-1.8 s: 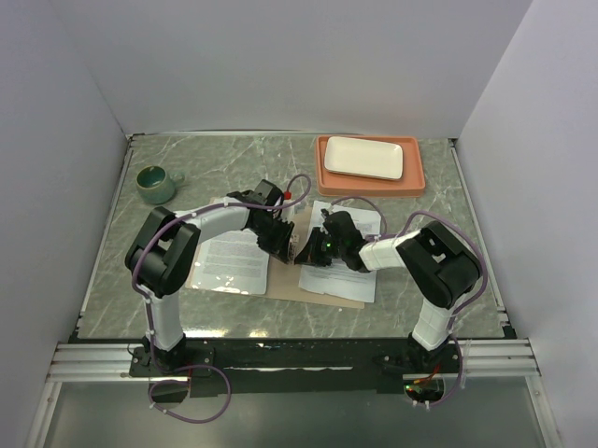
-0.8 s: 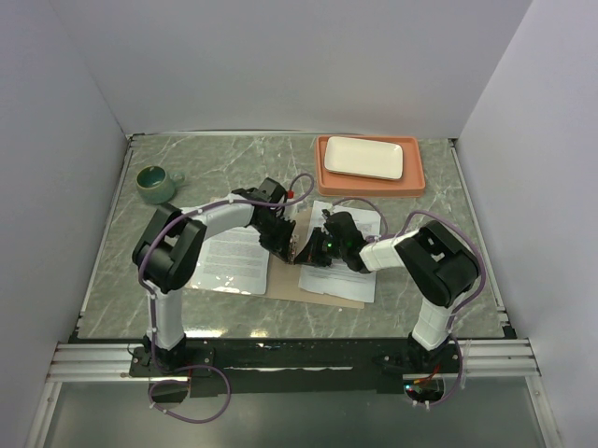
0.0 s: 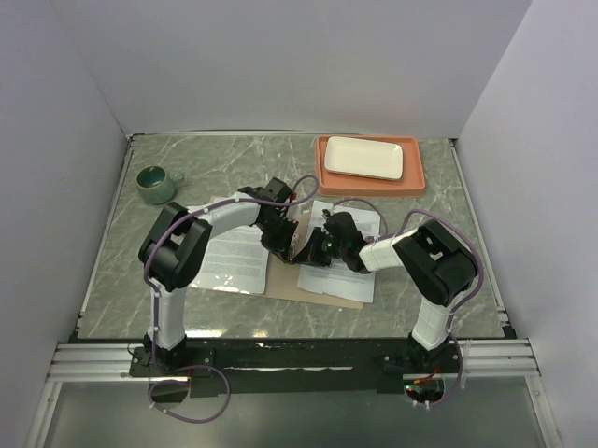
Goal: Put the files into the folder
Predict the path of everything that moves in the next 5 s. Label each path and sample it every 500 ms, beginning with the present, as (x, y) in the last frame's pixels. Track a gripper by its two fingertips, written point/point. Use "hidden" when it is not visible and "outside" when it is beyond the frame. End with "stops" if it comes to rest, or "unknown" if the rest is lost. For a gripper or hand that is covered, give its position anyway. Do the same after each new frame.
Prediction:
stack of printed white sheets: (341, 251) (339, 252) (338, 253) (339, 253) (338, 253) (336, 253) (335, 254) (335, 254) (335, 254) (332, 254) (328, 255)
robot's left gripper: (287, 262)/(288, 262) (288, 258)/(288, 258) (287, 218)/(288, 219) (260, 241)/(262, 241) (260, 245)/(260, 246) (258, 249)/(259, 249) (254, 254)/(254, 254) (252, 244)/(252, 244) (276, 237)/(276, 237) (275, 247)/(275, 247) (274, 251)/(274, 251)
robot's right gripper: (295, 261)/(295, 261) (294, 261)/(294, 261) (291, 263)/(291, 263) (296, 267)/(296, 267) (278, 264)/(278, 264) (277, 249)/(277, 249) (283, 232)/(285, 232) (307, 216)/(323, 222) (365, 252)/(386, 264) (361, 262)/(381, 272) (343, 265)/(365, 273)

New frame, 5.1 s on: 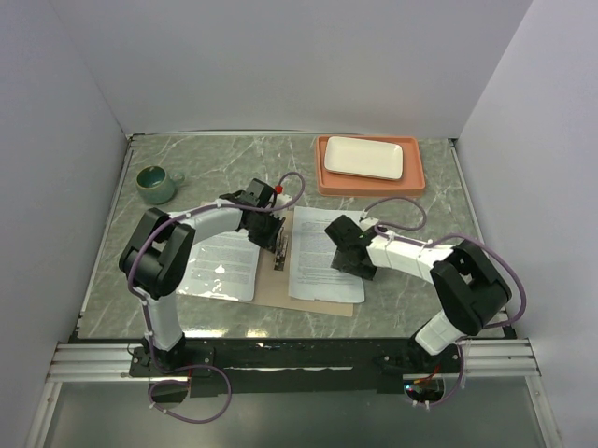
stack of printed white sheets: (327, 255) (324, 257) (324, 258) (323, 259) (322, 259) (321, 259) (319, 255) (317, 252) (318, 254) (318, 258) (317, 262)
robot's right gripper: (341, 268)/(362, 275) (339, 275)/(359, 282) (342, 275)/(362, 283) (347, 287)/(367, 294) (352, 294)/(358, 297) (353, 299)/(353, 299) (349, 297)/(349, 297) (338, 288)/(338, 288) (343, 292)/(343, 292) (345, 297)/(345, 297) (348, 301)/(348, 301)

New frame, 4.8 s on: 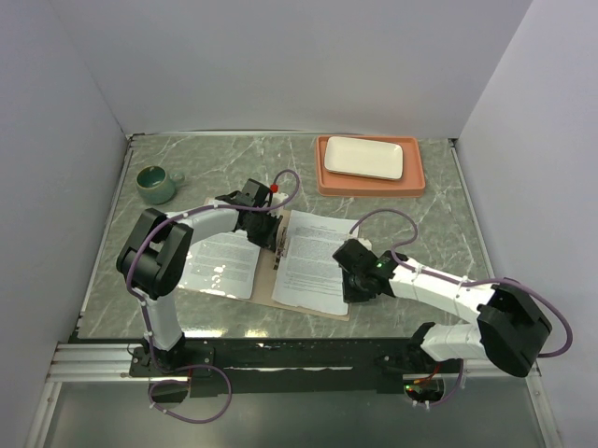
robot's left gripper: (275, 250)/(275, 250) (275, 250)/(275, 250) (275, 250)/(275, 250) (274, 249)/(274, 249) (274, 250)/(274, 250) (273, 250)/(273, 250) (264, 252)/(264, 252) (248, 233)/(248, 233) (226, 239)/(226, 239) stops
robot's right gripper: (347, 300)/(347, 300) (346, 302)/(346, 302) (339, 300)/(351, 298) (335, 284)/(357, 283) (338, 233)/(358, 239) (335, 231)/(355, 237) (306, 216)/(321, 222) (283, 216)/(297, 221) (276, 215)/(288, 220) (273, 218)/(284, 223) (268, 216)/(278, 222)

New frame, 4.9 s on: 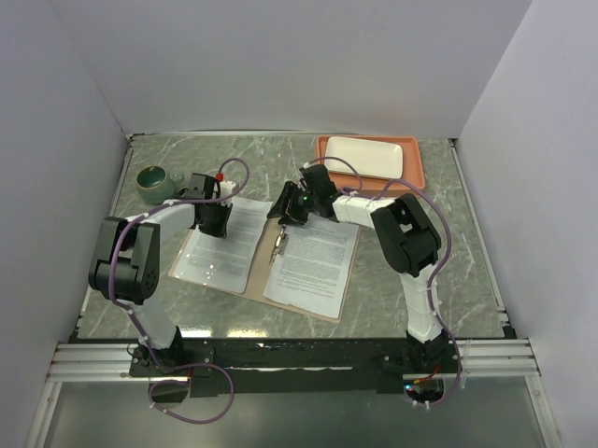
robot's left gripper: (226, 236)/(226, 236) (226, 236)/(226, 236) (226, 236)/(226, 236) (226, 236)/(226, 236) (226, 236)/(226, 236) (226, 236)/(226, 236) (226, 236)/(226, 236) (226, 236)/(226, 236) (223, 243)/(223, 243) (245, 234)/(249, 235) (269, 220)/(282, 227)
robot's right gripper: (268, 216)/(278, 222) (268, 217)/(279, 222) (268, 217)/(279, 223) (269, 222)/(280, 228) (270, 225)/(281, 231) (267, 223)/(277, 229) (265, 222)/(275, 228) (256, 232)/(266, 237) (260, 231)/(272, 236) (287, 236)/(299, 240) (296, 249)/(297, 249)

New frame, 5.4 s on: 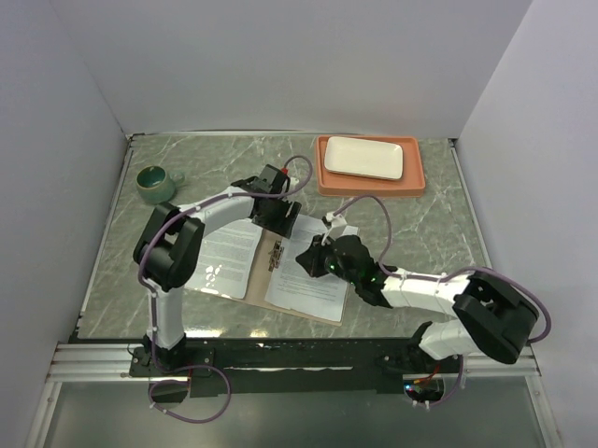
robot's right gripper: (297, 256)/(297, 256) (280, 248)/(280, 248) (271, 244)/(271, 244) (267, 247)/(267, 247) (259, 252)/(259, 252) (259, 254)/(259, 254) (260, 256)/(260, 256) (260, 258)/(260, 258) stops

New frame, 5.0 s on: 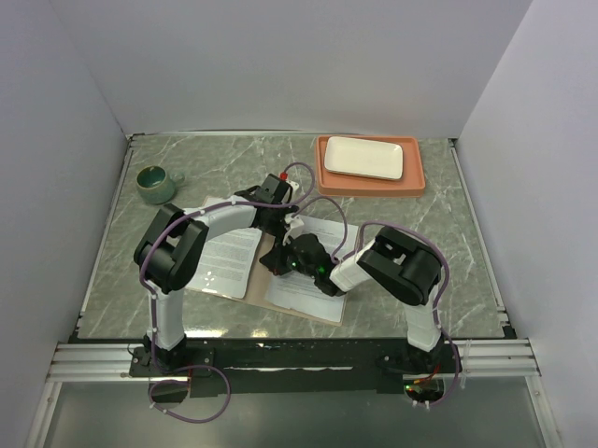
robot's left gripper: (270, 230)/(286, 237) (270, 230)/(286, 237) (270, 230)/(285, 237) (270, 230)/(285, 236) (268, 228)/(283, 235) (267, 228)/(282, 234) (274, 221)/(291, 227) (217, 191)/(236, 194) (174, 220)/(194, 220) (174, 239)/(195, 242) (169, 243)/(192, 247)
robot's right gripper: (263, 261)/(263, 261) (263, 261)/(263, 261) (265, 265)/(265, 265) (263, 265)/(263, 265) (260, 264)/(260, 264) (261, 263)/(264, 262) (266, 255)/(283, 249) (268, 245)/(298, 238) (264, 242)/(293, 238) (271, 256)/(296, 253) (272, 258)/(294, 256)

